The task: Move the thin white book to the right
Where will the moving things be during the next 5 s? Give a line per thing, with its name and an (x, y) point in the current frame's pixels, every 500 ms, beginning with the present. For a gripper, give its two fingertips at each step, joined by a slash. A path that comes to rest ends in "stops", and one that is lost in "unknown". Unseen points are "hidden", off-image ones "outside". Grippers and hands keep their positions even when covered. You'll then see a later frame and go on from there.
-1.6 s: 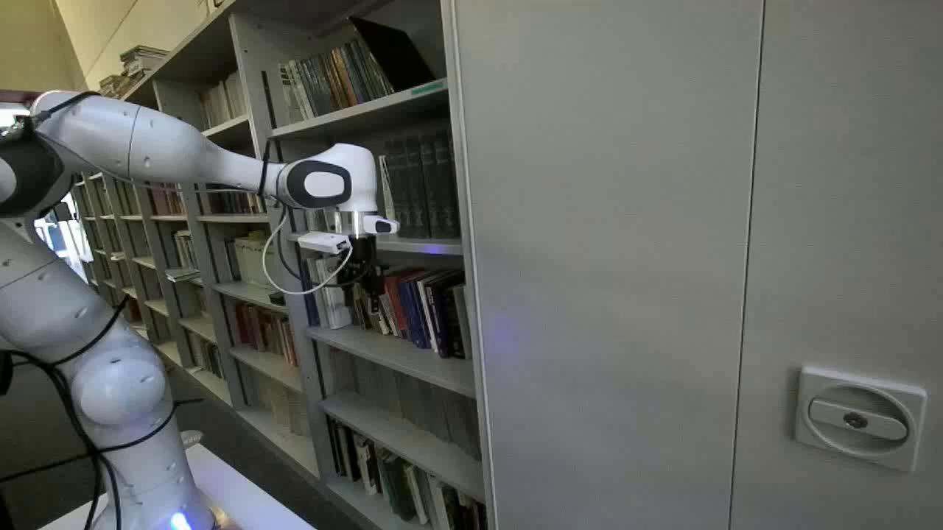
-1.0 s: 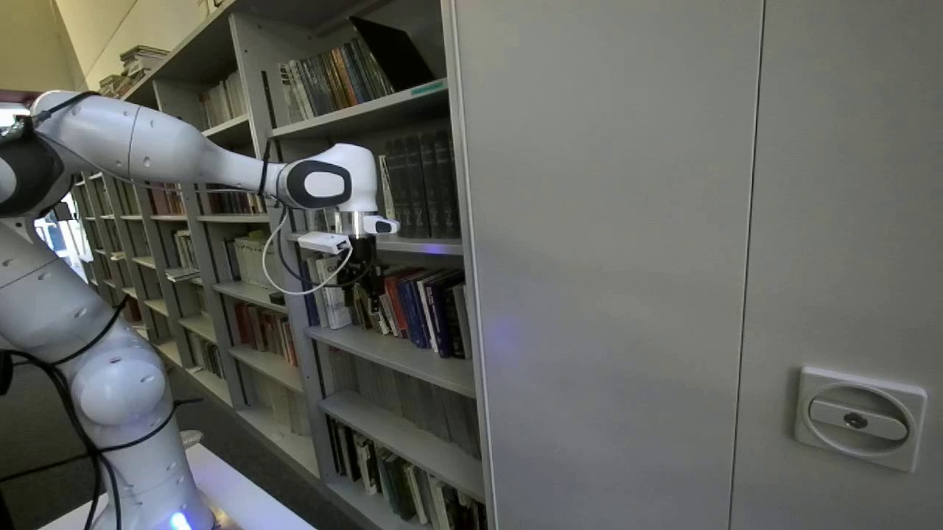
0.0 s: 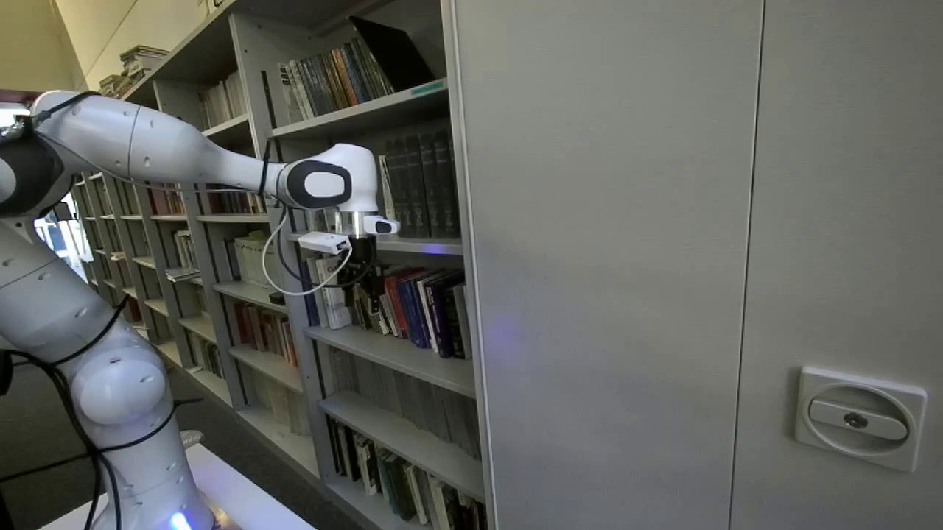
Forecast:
gripper: (373, 314)/(351, 307) (375, 316)/(354, 308) (373, 317)/(349, 310) (368, 320)/(342, 314) (360, 321)/(331, 317) (348, 321)/(319, 318) (335, 323)/(303, 321) (321, 326)/(286, 326) (306, 329)/(269, 332) (289, 330)/(249, 336) (277, 324)/(236, 333)

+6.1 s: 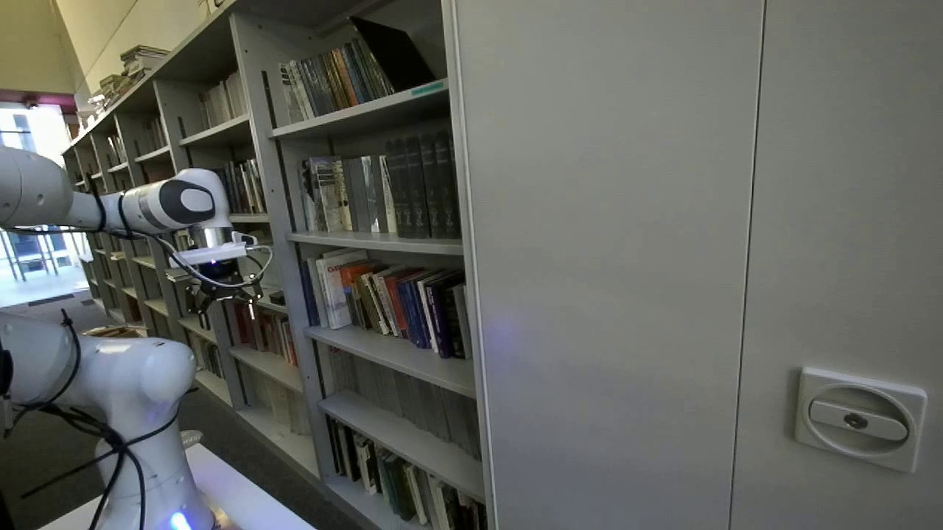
gripper: (254, 319)/(212, 329) (245, 312)/(203, 321) (235, 299)/(193, 307) (223, 279)/(181, 286) (210, 262)/(168, 267) (193, 242)/(151, 245) (180, 220)/(137, 223) (181, 210)/(139, 213) stops

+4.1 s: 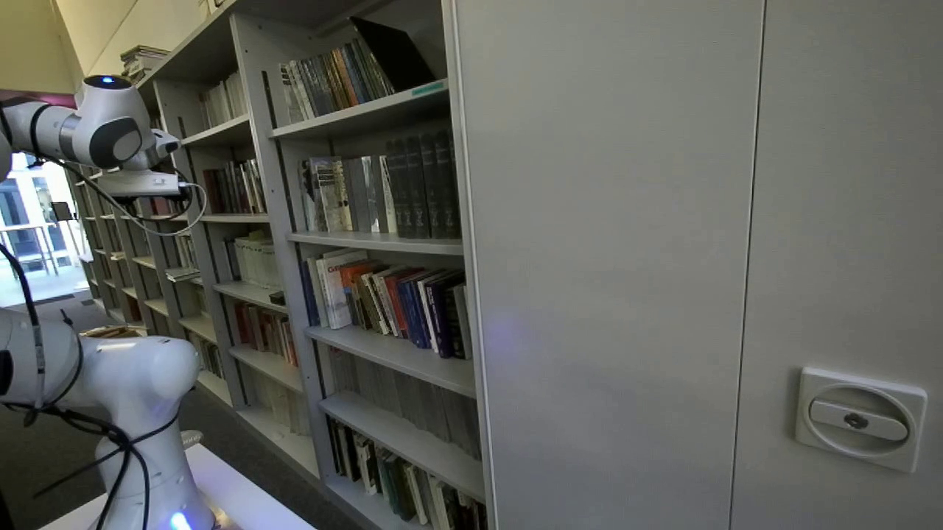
gripper: (182, 210)/(140, 213) (182, 210)/(140, 213) (182, 211)/(140, 213) (182, 211)/(140, 214) (179, 217)/(137, 220) (176, 224)/(134, 228) (192, 221)/(153, 229) (210, 210)/(175, 220) (216, 202)/(183, 213) (229, 206)/(197, 217) (242, 215)/(211, 226)

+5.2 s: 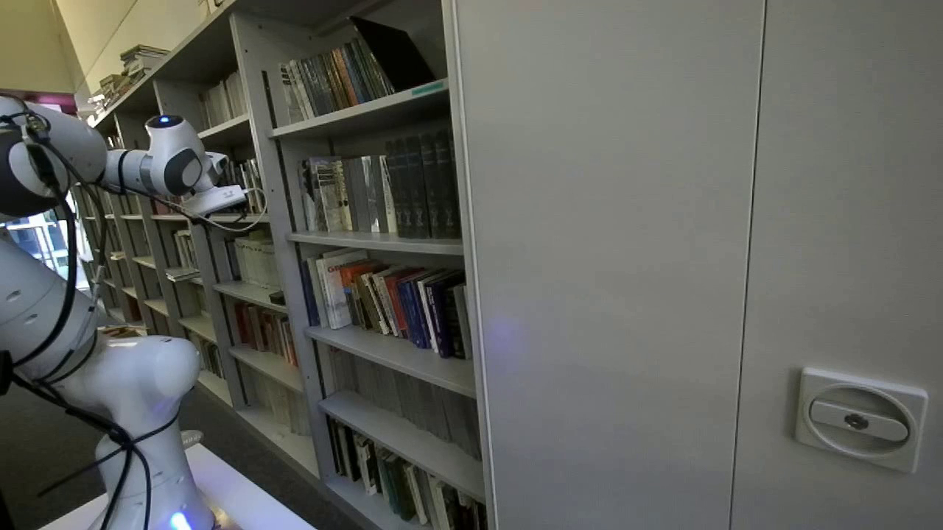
gripper: (244, 217)/(214, 228) (252, 225)/(223, 239) (261, 231)/(234, 246) (274, 228)/(250, 245) (286, 215)/(266, 235) (285, 214)/(265, 234) (285, 214)/(265, 235) (286, 214)/(266, 235) (297, 215)/(278, 236) (307, 208)/(290, 229) (304, 201)/(289, 223)

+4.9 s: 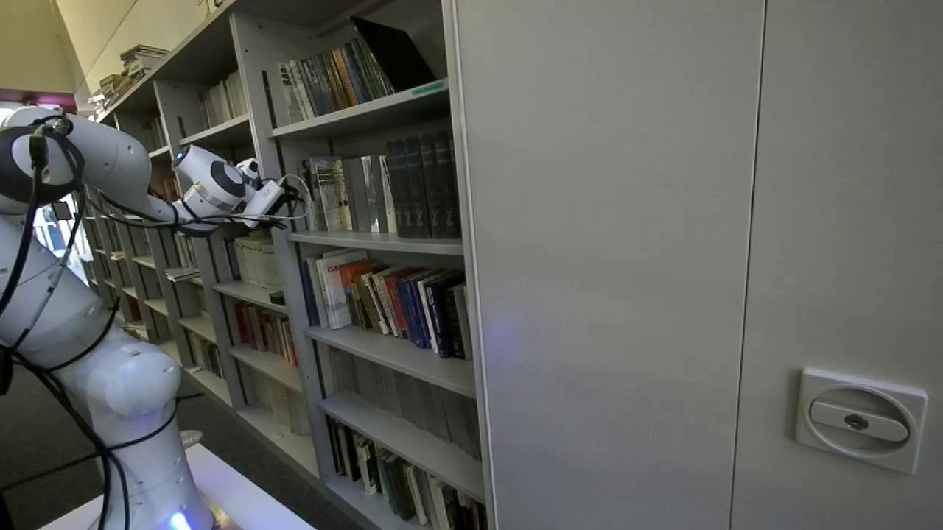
gripper: (304, 203)/(287, 225) (309, 196)/(297, 219) (310, 199)/(298, 221) (308, 205)/(292, 222) (299, 206)/(280, 217) (295, 208)/(275, 214) (293, 209)/(273, 212) (291, 211)/(271, 212) (288, 212)/(269, 213) (292, 208)/(274, 210) (297, 203)/(281, 206)

